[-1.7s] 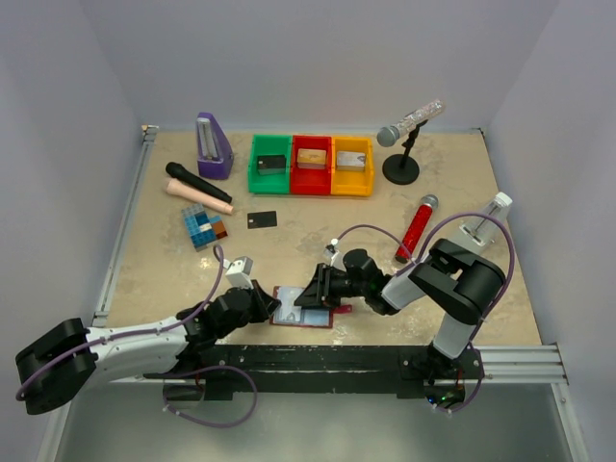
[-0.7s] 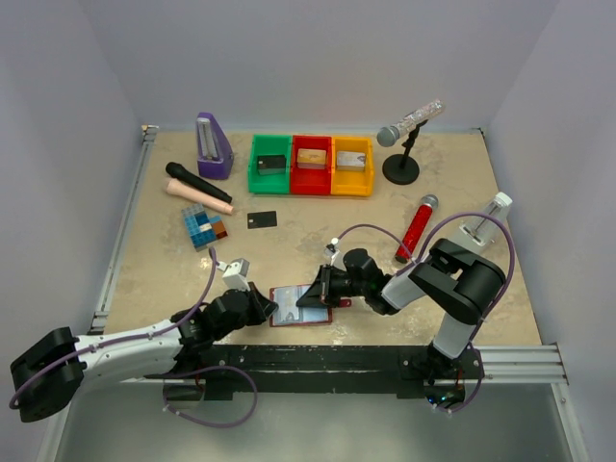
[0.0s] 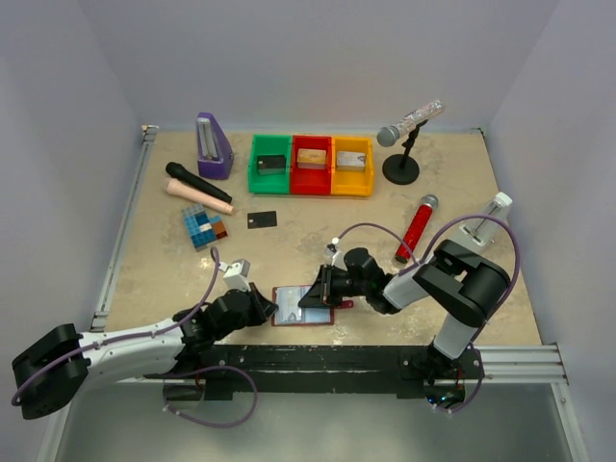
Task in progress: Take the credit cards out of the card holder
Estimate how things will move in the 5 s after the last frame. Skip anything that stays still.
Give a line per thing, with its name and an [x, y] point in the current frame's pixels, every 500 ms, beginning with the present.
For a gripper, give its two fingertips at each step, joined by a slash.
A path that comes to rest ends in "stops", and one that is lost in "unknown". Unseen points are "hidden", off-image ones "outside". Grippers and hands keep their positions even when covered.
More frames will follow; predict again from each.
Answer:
robot's left gripper: [277, 306]/[277, 306] [279, 305]/[279, 305] [279, 304]/[279, 304] [276, 305]/[276, 305] [272, 307]/[272, 307] [284, 299]/[284, 299] [289, 302]/[289, 302] [292, 303]/[292, 303] [293, 302]/[293, 302] [293, 301]/[293, 301] [286, 303]/[288, 302]

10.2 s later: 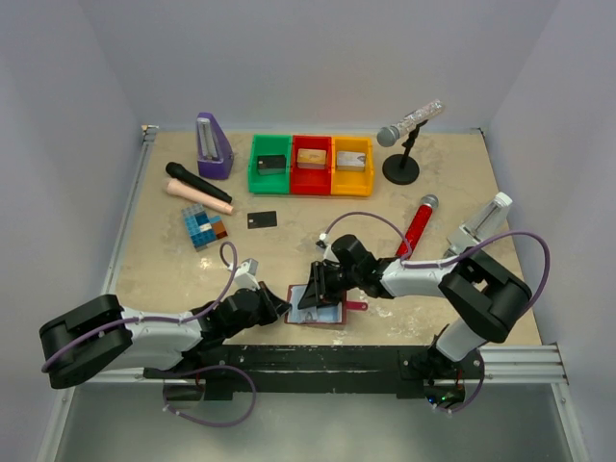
silver credit card: [308, 305] [308, 305] [309, 305] [310, 304] [312, 304] [315, 304] [316, 304] [319, 303] [327, 295] [335, 291] [334, 319]
robot's left gripper: [291, 306]/[291, 306] [291, 306]/[291, 306] [292, 306]/[292, 306] [292, 306]/[292, 306] [291, 305]/[291, 305] [290, 306]/[290, 306] [289, 306]/[289, 306] [289, 306]/[289, 306] [286, 306]/[286, 306] [282, 289]/[300, 288] [299, 289]/[305, 301]
robot's right gripper: [298, 307]/[304, 308] [300, 307]/[305, 308] [301, 307]/[306, 307] [303, 305]/[308, 306] [306, 305]/[310, 305] [310, 304]/[312, 304] [313, 304]/[314, 304] [316, 303]/[316, 303] [330, 300]/[330, 300] [337, 289]/[337, 289] [337, 324]/[337, 324]

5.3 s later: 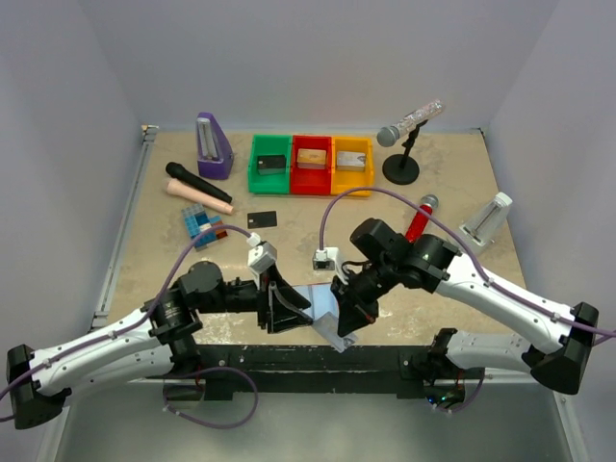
silver credit card: [335, 332] [335, 332] [333, 330] [319, 296] [301, 240] [301, 230] [302, 220] stops
robot's left gripper: [310, 306]/[313, 320] [315, 318]/[316, 325] [317, 326]/[317, 326] [311, 306]/[311, 306] [288, 235]/[288, 235] [295, 218]/[295, 218] [295, 219]/[296, 219] [287, 219]/[293, 214] [264, 216]/[283, 209] [279, 282]/[294, 280] [284, 300]/[297, 299]
robot's right gripper: [339, 333]/[339, 333] [336, 335]/[336, 335] [337, 334]/[337, 334] [338, 312]/[352, 290] [354, 293]/[373, 280] [351, 298]/[369, 285] [351, 298]/[369, 284] [347, 297]/[366, 283] [347, 286]/[374, 279] [349, 294]/[368, 292] [351, 298]/[354, 298]

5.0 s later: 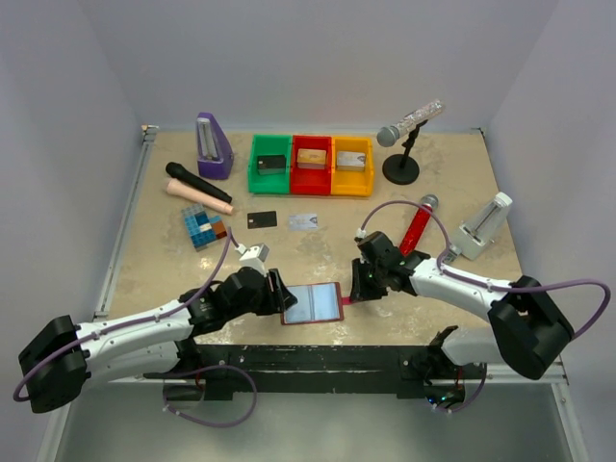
red card holder: [311, 303] [311, 305] [311, 306] [313, 306] [313, 306] [313, 306] [313, 306] [315, 305] [318, 305] [324, 306] [329, 307]
robot's left gripper: [283, 301]/[297, 299] [289, 300]/[303, 298] [291, 305]/[305, 304] [305, 307]/[318, 307] [333, 307]/[345, 310] [287, 302]/[306, 303] [286, 305]/[306, 305] [291, 307]/[310, 307] [297, 307]/[315, 307] [311, 309]/[327, 310] [319, 307]/[335, 310]
robot's right gripper: [351, 298]/[355, 298] [352, 304]/[352, 304] [351, 306]/[351, 306] stops

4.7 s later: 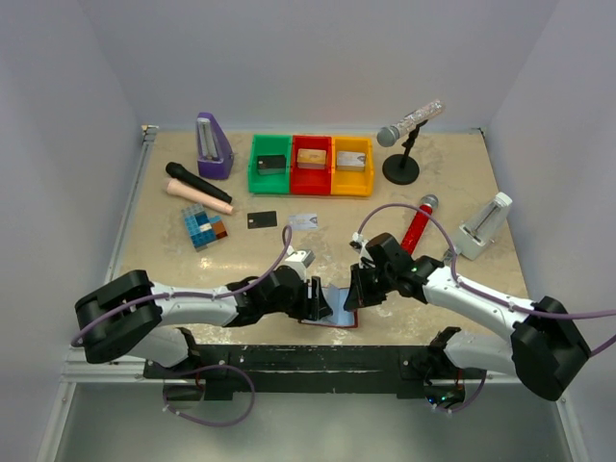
robot's left gripper: [317, 309]/[333, 311] [317, 304]/[332, 307] [315, 306]/[331, 308] [324, 301]/[340, 305] [329, 302]/[344, 306] [309, 305]/[324, 308] [303, 293]/[307, 293] [313, 299]/[316, 299] [313, 304]/[315, 304] [310, 306]/[311, 306] [302, 303]/[304, 303]
robot's right gripper: [346, 307]/[346, 307] [352, 307]/[352, 307] [352, 307]/[361, 305] [352, 306]/[366, 304] [360, 299]/[375, 298] [351, 299]/[364, 298] [334, 300]/[339, 300] [331, 304]/[338, 305] [329, 304]/[336, 305] [324, 303]/[330, 305] [321, 302]/[327, 304]

